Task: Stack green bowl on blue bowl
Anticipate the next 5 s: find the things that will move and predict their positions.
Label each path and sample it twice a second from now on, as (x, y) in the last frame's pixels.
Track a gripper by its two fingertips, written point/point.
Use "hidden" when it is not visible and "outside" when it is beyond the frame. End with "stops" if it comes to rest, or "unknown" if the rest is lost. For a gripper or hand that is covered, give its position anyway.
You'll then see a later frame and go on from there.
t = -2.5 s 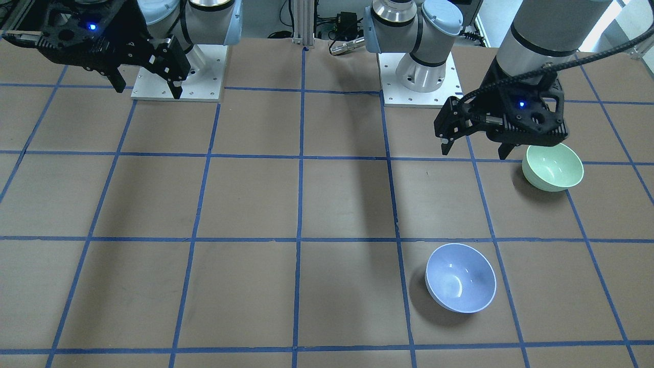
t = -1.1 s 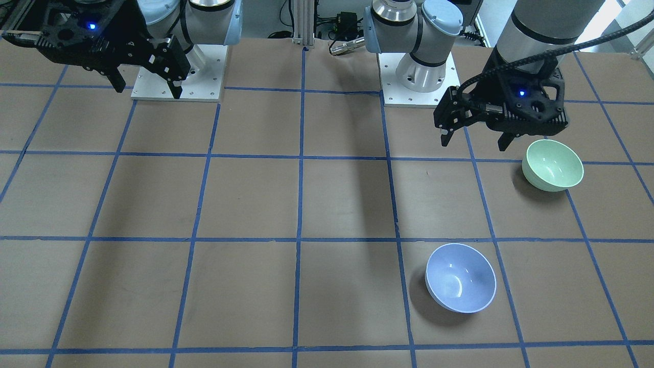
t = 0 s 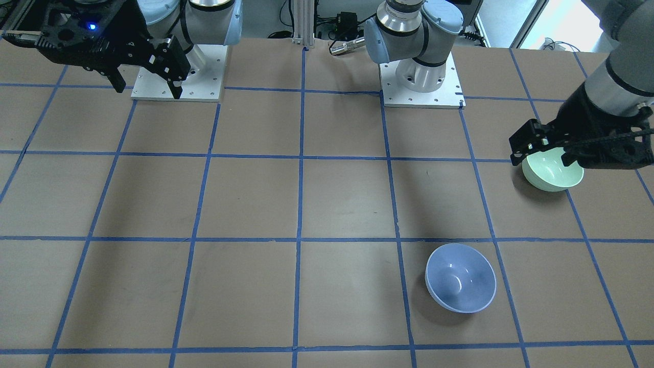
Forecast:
robot's left gripper: (558, 162)/(511, 162) (595, 161)/(553, 159) (622, 161)/(583, 157) (626, 163)/(591, 157) (610, 168)/(579, 162) (592, 172)/(563, 167) (585, 175)/(558, 169) (578, 176)/(554, 170) (565, 175)/(551, 172) (558, 174)/(554, 173) (559, 174)/(555, 173)

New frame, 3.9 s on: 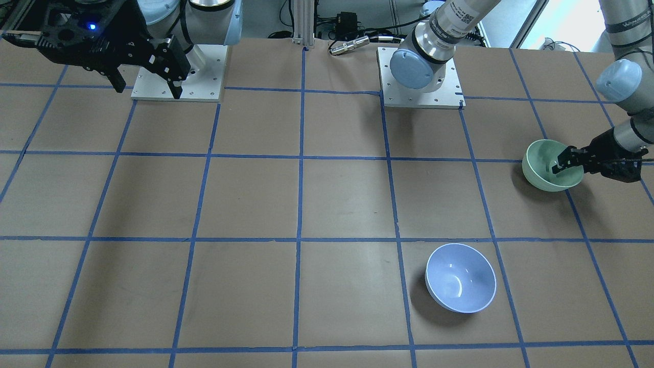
green bowl: (553, 167) (552, 166) (551, 165) (551, 165) (551, 164) (557, 165) (565, 167) (555, 183) (533, 209) (511, 234) (496, 255)
robot's left gripper: (568, 175)/(552, 171) (558, 174)/(554, 173) (559, 174)/(555, 173) (560, 174)/(556, 173) (560, 172)/(557, 171) (569, 170)/(566, 169) (573, 173)/(570, 172) (579, 189)/(576, 188) (555, 211)/(551, 211) (522, 236)/(518, 236) (503, 256)/(499, 257)

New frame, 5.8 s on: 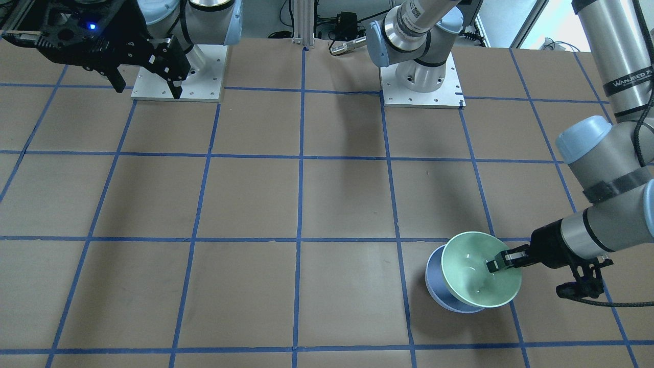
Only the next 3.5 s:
green bowl: (481, 270) (473, 273) (465, 275) stops
robot's left gripper: (492, 268)/(489, 268) (495, 264)/(484, 266) (506, 261)/(479, 264) (497, 244)/(458, 244) (475, 199)/(427, 197) (484, 156)/(434, 154) (490, 146)/(438, 142) (490, 149)/(439, 146)

